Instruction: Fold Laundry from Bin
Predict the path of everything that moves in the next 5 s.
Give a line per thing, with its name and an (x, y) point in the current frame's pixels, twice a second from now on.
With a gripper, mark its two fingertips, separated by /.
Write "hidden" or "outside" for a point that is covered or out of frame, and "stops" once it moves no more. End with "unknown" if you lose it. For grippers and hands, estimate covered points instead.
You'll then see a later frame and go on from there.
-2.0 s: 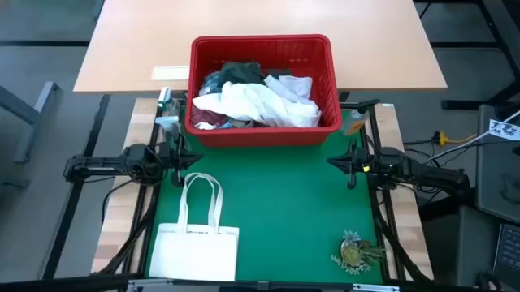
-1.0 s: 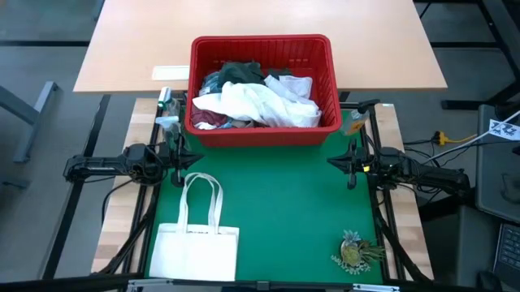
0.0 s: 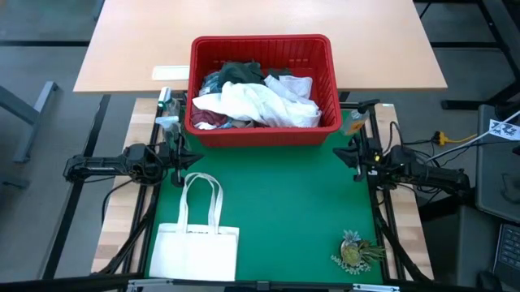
white shirt: (264, 104) (264, 104) (264, 104) (264, 104) (264, 104) (264, 104) (264, 103) (262, 94) (265, 84) (268, 83) (271, 82)
robot's left gripper: (204, 157)/(204, 157) (204, 157)/(204, 157) (204, 157)/(204, 157) (204, 157)/(204, 157) (204, 157)/(204, 157) (204, 157)/(204, 157) (204, 157)/(204, 157) (196, 150)/(196, 151) (191, 144)/(191, 149) (188, 139)/(190, 148) (207, 124)/(210, 133)
robot's right gripper: (334, 151)/(333, 150) (344, 143)/(341, 133) (300, 123)/(307, 111) (261, 97)/(269, 84) (239, 91)/(245, 79) (237, 97)/(243, 85) (241, 93)/(241, 92) (250, 63)/(251, 62) (263, 33)/(264, 33) (276, 23)/(276, 23) (278, 23)/(278, 23)

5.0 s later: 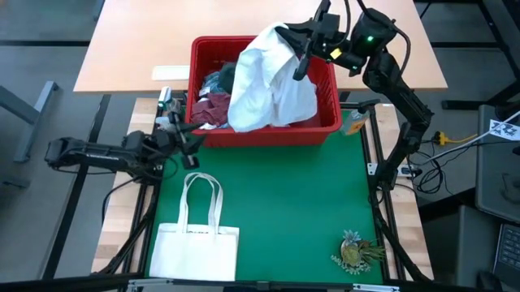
white shirt: (271, 82) (271, 83) (272, 84) (273, 85) (270, 82) (267, 79) (264, 78) (265, 84) (268, 89) (272, 112) (276, 141)
robot's left gripper: (207, 124)/(210, 133) (227, 105)/(232, 113) (233, 109)/(237, 117) (234, 114)/(238, 122) (234, 111)/(238, 118) (238, 109)/(239, 110) (196, 82)/(196, 82) (180, 64)/(180, 64) (164, 58)/(164, 58) (149, 60)/(149, 60) (144, 81)/(144, 81)
robot's right gripper: (278, 23)/(278, 23) (278, 23)/(278, 23) (278, 25)/(278, 24) (277, 27)/(277, 27) (277, 27)/(277, 27) (277, 27)/(277, 27) (300, 9)/(301, 9) (327, 30)/(327, 30) (353, 47)/(353, 47) (364, 92)/(364, 92) (377, 125)/(377, 124)

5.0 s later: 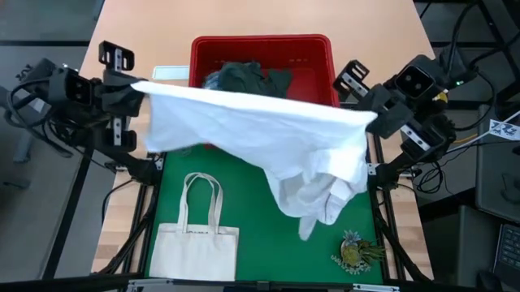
white shirt: (276, 141) (276, 151) (278, 164) (281, 164) (299, 172) (294, 185) (292, 188) (297, 175) (301, 165) (298, 158) (300, 150)
robot's left gripper: (144, 81)/(144, 81) (148, 104)/(148, 104) (130, 116)/(130, 116) (116, 100)/(116, 100) (170, 121)/(170, 121) (196, 174)/(196, 174) (226, 164)/(226, 164) (257, 154)/(257, 154) (286, 120)/(286, 120) (290, 80)/(291, 85) (269, 57)/(274, 67)
robot's right gripper: (377, 125)/(377, 124) (369, 137)/(369, 136) (405, 152)/(404, 152) (443, 156)/(442, 155) (451, 172)/(451, 172) (409, 207)/(408, 207) (345, 210)/(345, 210) (330, 161)/(330, 161) (331, 152)/(331, 152) (331, 152)/(331, 152) (332, 132)/(333, 132)

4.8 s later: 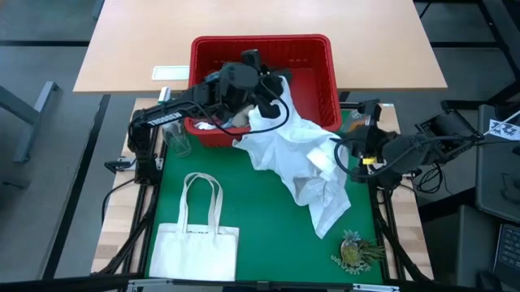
white shirt: (297, 153) (305, 146) (312, 139) (315, 136) (314, 136) (314, 136) (313, 137) (313, 137) (313, 138) (313, 138) (307, 135)
robot's left gripper: (280, 66)/(283, 76) (259, 55)/(264, 65) (266, 82)/(269, 92) (262, 160)/(260, 169) (260, 166)/(258, 174) (261, 157)/(259, 165) (263, 157)/(261, 164) (262, 157)/(260, 164) (261, 162)/(260, 166) (259, 167)/(259, 167) (244, 153)/(244, 153)
robot's right gripper: (331, 138)/(331, 138) (341, 111)/(341, 110) (354, 83)/(354, 83) (348, 82)/(348, 82) (348, 82)/(348, 82) (348, 82)/(348, 82) (348, 82)/(348, 82) (345, 86)/(345, 86) (344, 87)/(344, 86) (344, 87)/(344, 86) (355, 76)/(355, 76)

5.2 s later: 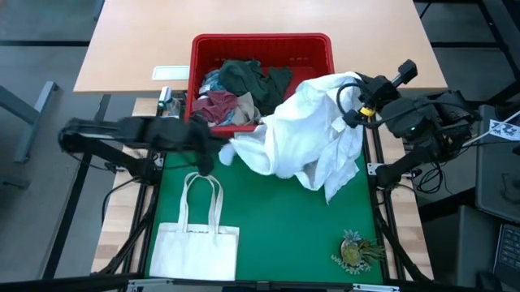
white shirt: (304, 134) (302, 145) (299, 155) (305, 149) (299, 161) (304, 164) (296, 171) (294, 171) (307, 155) (305, 150) (301, 159)
robot's left gripper: (231, 142)/(231, 142) (201, 131)/(201, 131) (176, 108)/(176, 108) (176, 151)/(176, 151) (162, 196)/(162, 196) (162, 200)/(162, 200) (175, 175)/(175, 175) (175, 173)/(175, 173) (188, 153)/(188, 153) (181, 118)/(181, 118) (180, 117)/(180, 117)
robot's right gripper: (355, 75)/(355, 74) (356, 102)/(356, 102) (392, 112)/(392, 112) (404, 100)/(404, 100) (401, 118)/(402, 118) (397, 107)/(397, 107) (383, 124)/(383, 124) (380, 122)/(380, 121) (397, 90)/(397, 90) (393, 100)/(393, 99) (388, 122)/(388, 122)

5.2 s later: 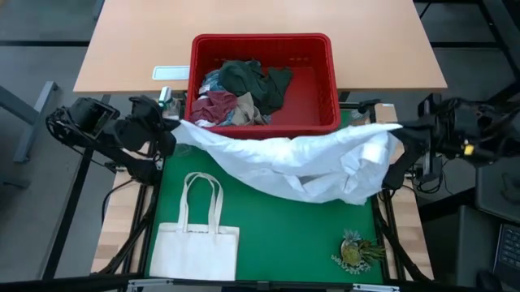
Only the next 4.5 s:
white shirt: (299, 162) (299, 184) (297, 204) (294, 175) (301, 160) (302, 149) (296, 143) (291, 142) stops
robot's left gripper: (182, 124)/(182, 124) (167, 151)/(167, 151) (158, 152)/(158, 152) (186, 145)/(186, 145) (191, 137)/(191, 137) (188, 114)/(188, 114) (185, 109)/(185, 109) stops
robot's right gripper: (388, 131)/(388, 131) (418, 166)/(418, 166) (443, 137)/(443, 137) (387, 115)/(387, 115) (390, 90)/(390, 89) (393, 79)/(393, 79) (386, 69)/(387, 69) (348, 58)/(348, 58) (340, 47)/(340, 47) (334, 50)/(334, 50)

